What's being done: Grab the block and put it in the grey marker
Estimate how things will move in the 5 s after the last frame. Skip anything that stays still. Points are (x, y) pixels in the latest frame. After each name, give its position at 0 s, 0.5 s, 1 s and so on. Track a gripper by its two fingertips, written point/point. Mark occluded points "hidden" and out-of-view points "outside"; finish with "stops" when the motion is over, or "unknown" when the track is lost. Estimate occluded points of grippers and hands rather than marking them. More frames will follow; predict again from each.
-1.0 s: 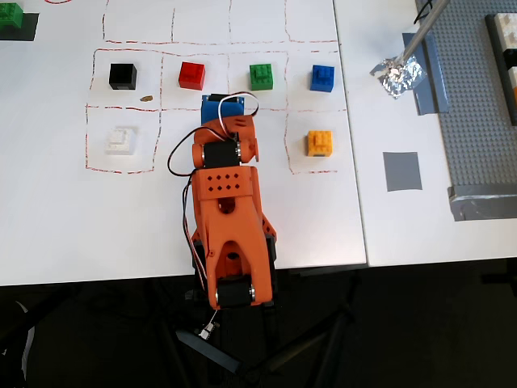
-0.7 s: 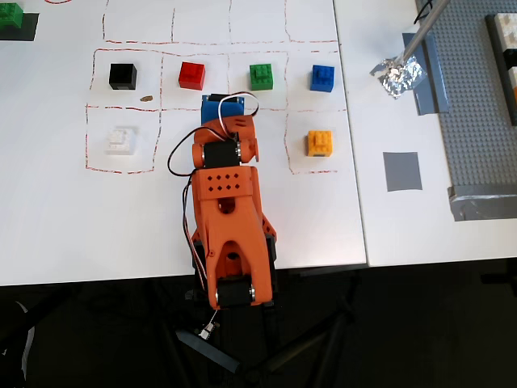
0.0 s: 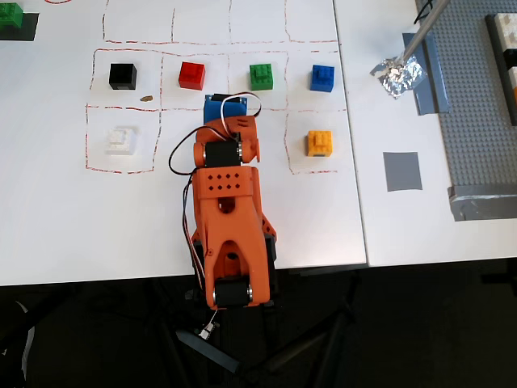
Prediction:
red block: (191, 75) (191, 75) hidden hidden hidden hidden hidden hidden (189, 61) (259, 92) (345, 126)
gripper: (227, 103)/(227, 103) (210, 99)/(210, 99) (197, 86)/(197, 102) (199, 90)/(195, 130) (189, 91)/(182, 127) (187, 87)/(180, 123) (185, 82)/(182, 99) (184, 80)/(183, 87) (180, 57)/(179, 65) (245, 89)/(247, 98) (327, 126)/(328, 135)

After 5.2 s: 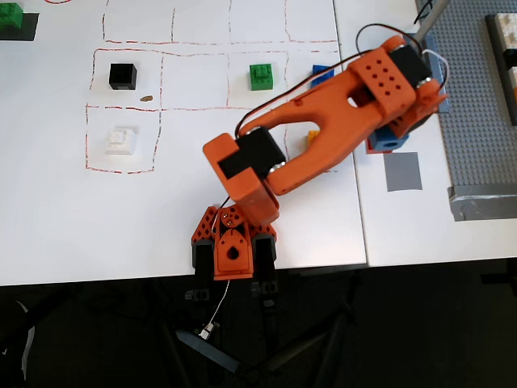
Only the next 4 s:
red block: (380, 140) (407, 172) stops
gripper: (364, 135)/(365, 144) (394, 167)/(394, 176) (397, 167)/(398, 177) (396, 168)/(399, 203) (427, 146)/(433, 189) (378, 115)/(378, 115) (292, 46)/(292, 46) (232, 81)/(232, 81) (225, 95)/(225, 95)

